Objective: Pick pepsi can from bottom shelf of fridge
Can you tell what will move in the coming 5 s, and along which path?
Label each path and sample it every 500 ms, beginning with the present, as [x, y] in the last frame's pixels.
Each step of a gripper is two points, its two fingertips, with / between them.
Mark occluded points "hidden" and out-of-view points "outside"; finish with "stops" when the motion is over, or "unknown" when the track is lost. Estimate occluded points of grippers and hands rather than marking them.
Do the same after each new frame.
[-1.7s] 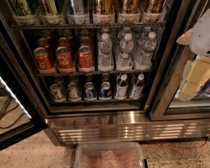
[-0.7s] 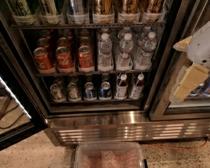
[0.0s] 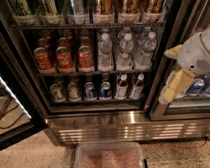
robot gripper with yellow fingers: [162, 102]/[164, 53] [148, 110]/[154, 67] [140, 114]/[147, 75] [134, 116]/[143, 80] [127, 120]/[136, 87] [120, 116]/[128, 90] [112, 111]/[120, 93] [106, 109]/[114, 95] [104, 112]/[115, 96] [96, 111]/[106, 94] [94, 112]/[106, 95]

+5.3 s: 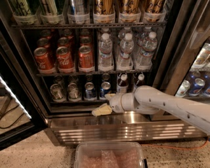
blue Pepsi can: [90, 91] [90, 91] [90, 91] [90, 91] [90, 91] [90, 91] [90, 91] [88, 90] stops
robot gripper with yellow fingers: [93, 114]/[105, 96] [89, 112]/[101, 95] [86, 111]/[97, 94] [86, 108]/[96, 92] [87, 107]/[96, 92] [85, 104]/[96, 89] [83, 101]/[95, 87] [81, 98]/[92, 86] [78, 95]/[90, 84] [79, 94]/[90, 84] [80, 94]/[91, 84]

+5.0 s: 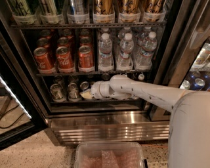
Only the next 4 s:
blue Pepsi can: [87, 90] [88, 89] [90, 88] [91, 86] [91, 84] [91, 85] [95, 86] [104, 85] [111, 84]
robot gripper with yellow fingers: [80, 94]/[91, 84] [81, 93]/[92, 83] [83, 91]/[94, 81] [85, 89]/[96, 79] [84, 86]/[95, 76] [84, 87]/[95, 77] [88, 88]/[100, 78] [95, 86]/[108, 77] [102, 84]/[116, 75]

